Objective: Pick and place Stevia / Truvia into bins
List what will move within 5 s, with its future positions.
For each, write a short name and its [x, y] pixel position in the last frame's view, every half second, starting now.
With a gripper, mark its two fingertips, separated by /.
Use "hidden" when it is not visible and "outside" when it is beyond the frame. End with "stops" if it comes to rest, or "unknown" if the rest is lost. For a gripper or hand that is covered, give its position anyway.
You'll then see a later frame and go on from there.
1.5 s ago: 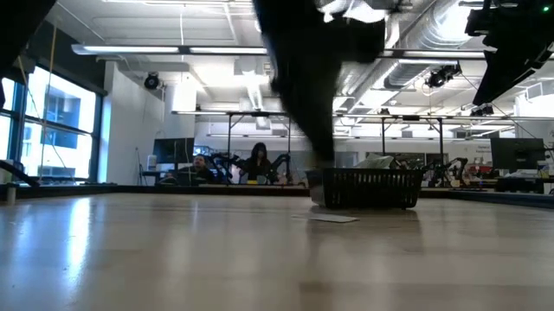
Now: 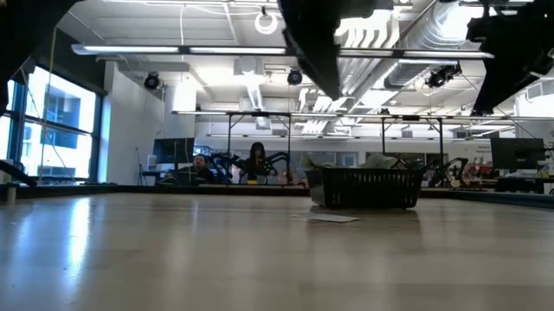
white sweetener packet: [331, 219] [328, 213] [334, 151] [348, 101] [364, 141] [374, 165] stops
robot's left gripper: [330, 102]/[330, 91] [324, 215]/[319, 222] [274, 191]/[274, 191] [347, 127]/[348, 127] [346, 142]/[354, 137] outside outside [259, 5]/outside [172, 53]/[163, 29] [154, 71]/[145, 50] [148, 96]/[145, 79]
robot's right gripper: [477, 108]/[486, 108] [484, 125]/[490, 126] [466, 115]/[472, 120] [435, 100]/[443, 108] [437, 100]/[445, 110] [417, 27]/[424, 47] outside outside/[471, 9] outside outside/[437, 22] [455, 1]/[432, 35]

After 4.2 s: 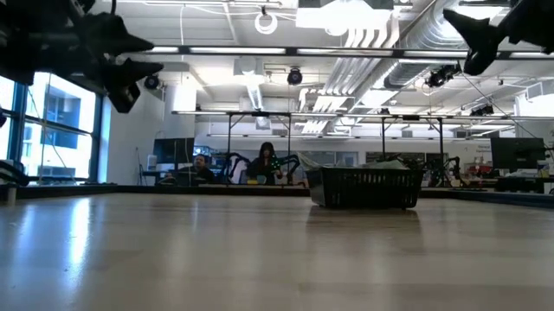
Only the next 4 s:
robot's left gripper: [162, 67]/[153, 46] [154, 76]/[148, 55] [145, 97]/[138, 79] [144, 96]/[135, 82] [144, 100]/[135, 86] stops
robot's right gripper: outside/[445, 3] outside/[434, 28] [462, 7]/[437, 40] [445, 51]/[428, 77] [434, 70]/[424, 96] stops

